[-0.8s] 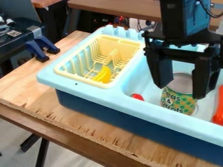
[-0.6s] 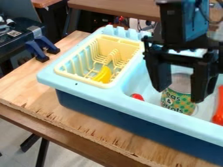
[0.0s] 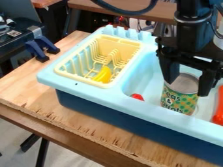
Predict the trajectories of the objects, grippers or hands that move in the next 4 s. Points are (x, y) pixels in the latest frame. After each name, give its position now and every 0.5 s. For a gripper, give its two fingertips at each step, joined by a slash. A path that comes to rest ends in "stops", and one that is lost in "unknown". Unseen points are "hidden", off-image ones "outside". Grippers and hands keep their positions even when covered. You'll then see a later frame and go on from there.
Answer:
peas and carrots can: (181, 95) (181, 95) (181, 95) (181, 95) (178, 95) (169, 89) (164, 85) (161, 82) (158, 80)
black robot gripper: (171, 83)/(202, 96) (179, 86)/(211, 95) (179, 88)/(210, 98) (179, 90)/(208, 101) (171, 90)/(199, 101) (160, 82)/(185, 93) (157, 73)/(182, 83) (156, 65)/(182, 74) (155, 56)/(182, 65)

